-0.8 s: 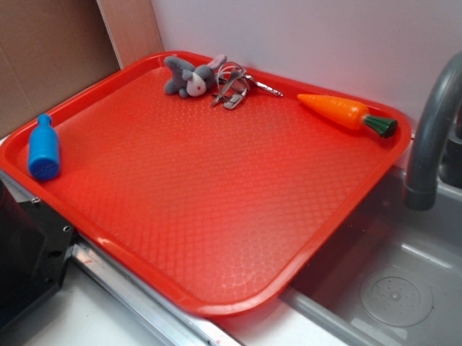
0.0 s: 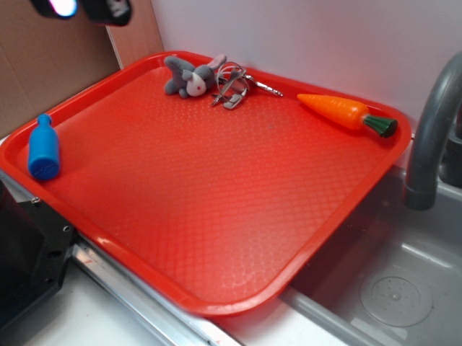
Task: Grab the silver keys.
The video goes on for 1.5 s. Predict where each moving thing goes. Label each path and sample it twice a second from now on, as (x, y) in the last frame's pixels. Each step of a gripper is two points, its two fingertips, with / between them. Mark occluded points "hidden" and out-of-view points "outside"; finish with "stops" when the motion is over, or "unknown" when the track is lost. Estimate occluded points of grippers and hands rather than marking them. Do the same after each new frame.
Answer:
robot's right gripper: (84, 10)/(129, 12) (188, 39)/(233, 41) (221, 70)/(258, 78) (234, 74)/(249, 77)

